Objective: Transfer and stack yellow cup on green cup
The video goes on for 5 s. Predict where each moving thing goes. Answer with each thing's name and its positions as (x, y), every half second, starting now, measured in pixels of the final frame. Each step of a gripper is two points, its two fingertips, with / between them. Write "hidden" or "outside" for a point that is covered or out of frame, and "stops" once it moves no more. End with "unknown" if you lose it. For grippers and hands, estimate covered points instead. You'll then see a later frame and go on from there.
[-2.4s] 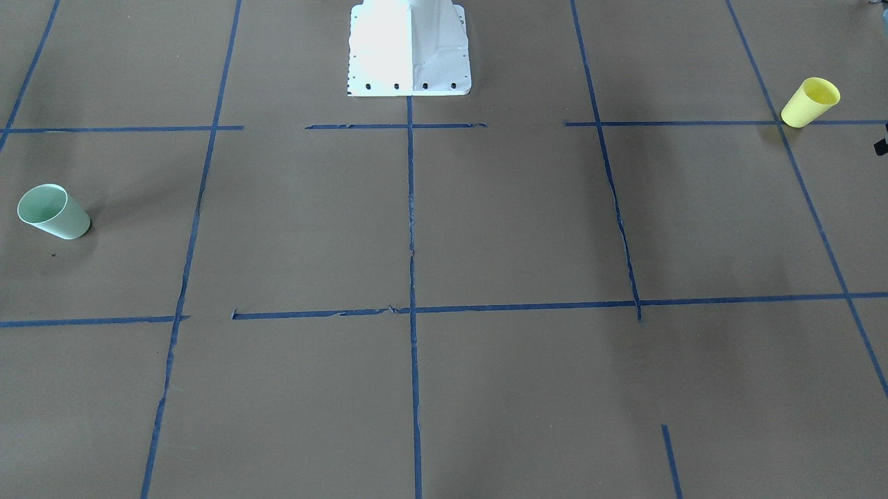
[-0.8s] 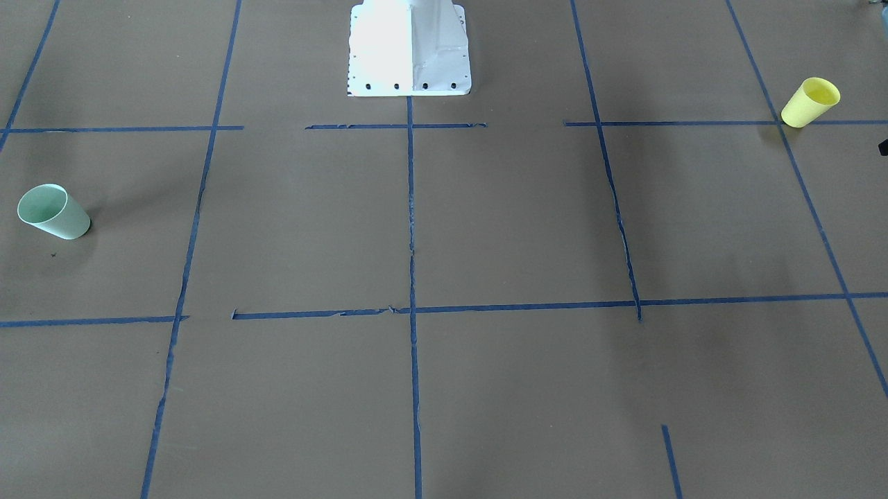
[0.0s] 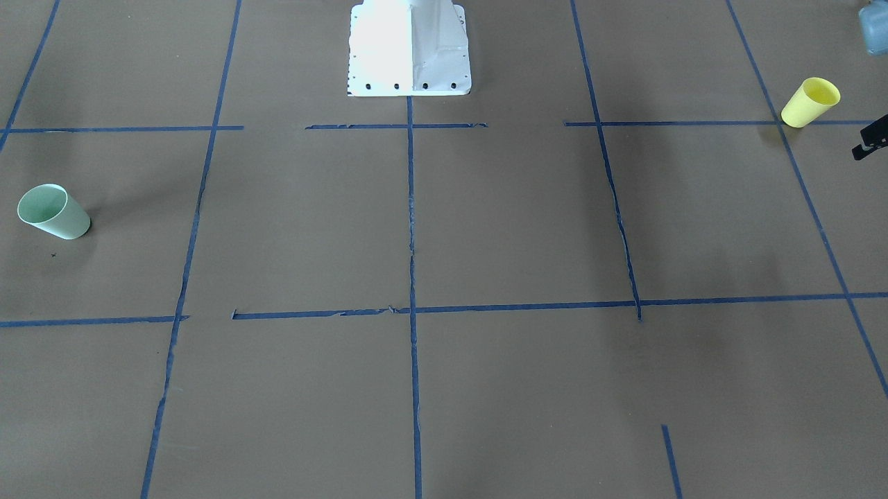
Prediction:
yellow cup: (810, 103) (810, 103) (810, 103) (810, 103) (810, 103) (810, 103) (810, 103) (814, 104) (828, 107) (841, 111) (819, 150)
robot's left gripper: outside/(855, 157) (852, 165)/(812, 182) (835, 168)/(805, 199) (831, 148)/(819, 189) (812, 117)/(817, 158) (797, 99)/(816, 136) (791, 95)/(814, 128) (792, 91)/(816, 121) (805, 89)/(823, 110) (836, 91)/(849, 116) (857, 144)/(856, 174)

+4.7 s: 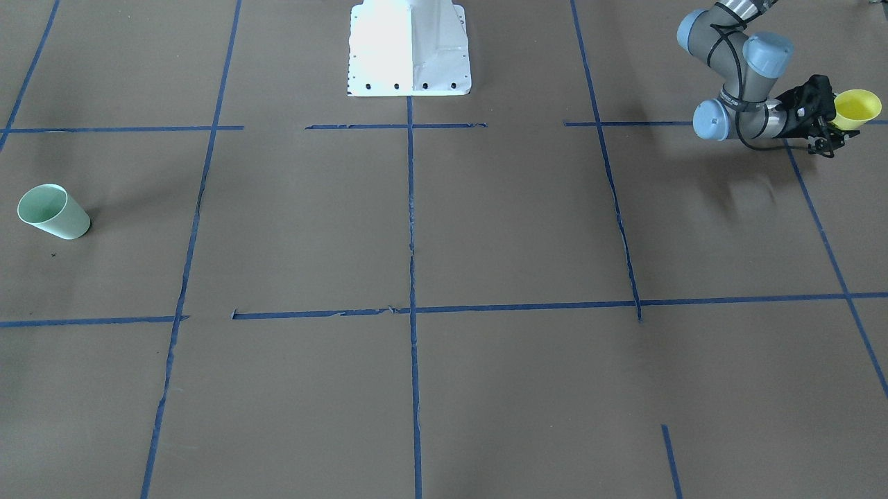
yellow cup: (846, 112) (801, 175) (755, 237) (683, 274) (553, 253) (490, 212) (429, 171) (414, 157) (410, 149) (405, 142) (403, 138)
robot's left gripper: (849, 105)/(856, 133) (858, 181)/(852, 213) (809, 266)/(783, 291) (705, 299)/(663, 305) (565, 279)/(525, 263) (472, 226)/(446, 202) (435, 199)/(414, 174) (422, 188)/(400, 164) (417, 177)/(393, 156) (414, 169)/(389, 149) (411, 168)/(387, 148)
robot's right gripper: outside outside outside (14, 199)/outside (141, 216)/(83, 240) (253, 210)/(196, 233) (319, 186)/(265, 207) (363, 150)/(313, 173) (386, 137)/(338, 159) (394, 135)/(346, 156) (397, 137)/(353, 157)

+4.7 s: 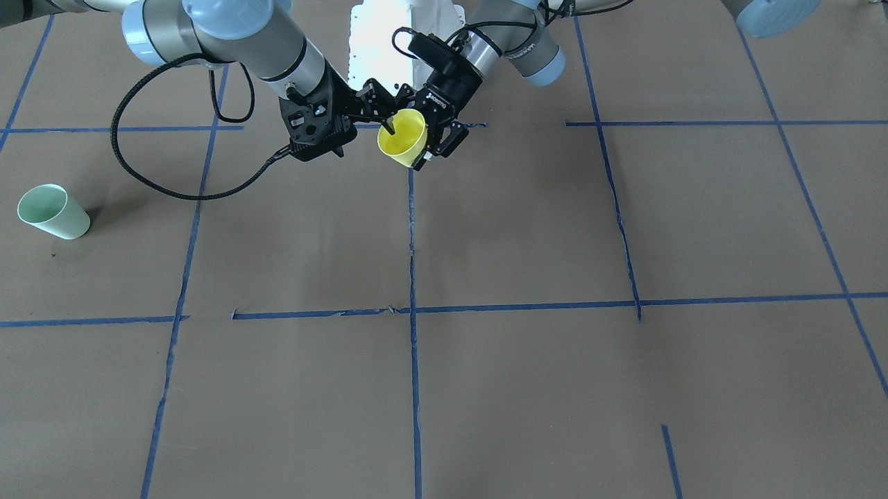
yellow cup: (404, 139) (402, 138) (400, 137) (399, 136) (396, 138) (390, 147) (304, 171) (215, 197) (124, 209) (25, 187) (19, 183)
robot's left gripper: (413, 168)/(388, 148) (411, 168)/(386, 148) (405, 165)/(381, 145) (405, 165)/(379, 144) (407, 162)/(373, 133) (406, 161)/(371, 133) (405, 160)/(370, 132) (404, 160)/(370, 132) (400, 158)/(364, 129) (409, 177)/(368, 149) (440, 211)/(395, 186)
robot's right gripper: (395, 135)/(348, 156) (401, 140)/(359, 158) (411, 145)/(374, 163) (403, 152)/(390, 159) (398, 156)/(390, 160) (386, 164)/(380, 167) (355, 191)/(352, 191) (254, 229)/(251, 229) (92, 214)/(89, 214) (2, 192)/outside outside

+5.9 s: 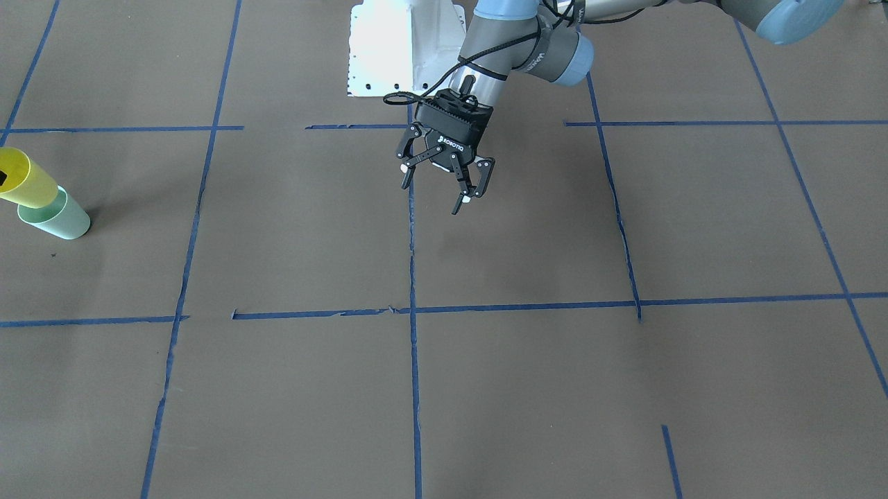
yellow cup: (21, 177) (21, 179) (31, 190) (41, 201) stops
robot's left gripper: (453, 212)/(407, 189) (454, 212)/(408, 189) (454, 212)/(408, 189) (474, 222)/(426, 201) (570, 233)/(517, 220) (689, 223)/(633, 207) (803, 194)/(752, 182) outside/(843, 144) outside/(870, 130) outside/(876, 133) outside/(877, 133)
robot's right gripper: (7, 182)/(5, 181) (6, 183)/(4, 182) (12, 186)/outside (19, 185)/outside outside outside outside outside outside outside outside

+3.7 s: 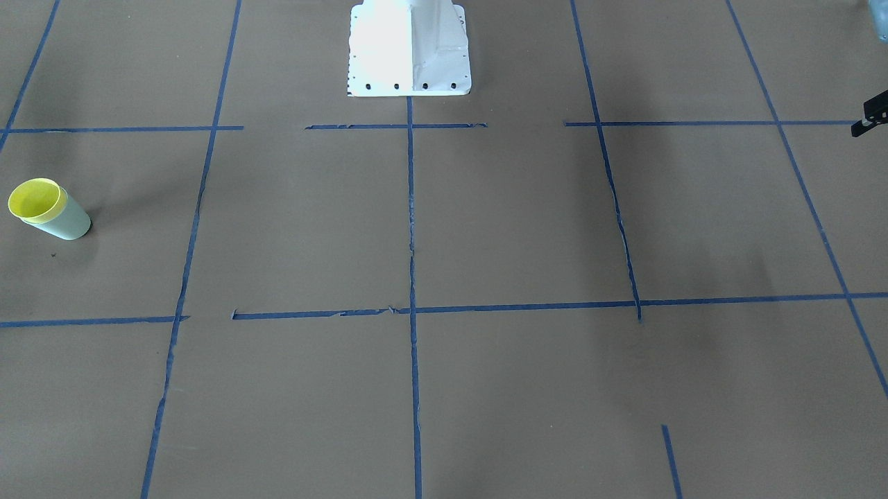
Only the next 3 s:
robot's left gripper: outside/(854, 134) outside/(873, 131) outside/(877, 133) outside/(877, 132) outside outside outside

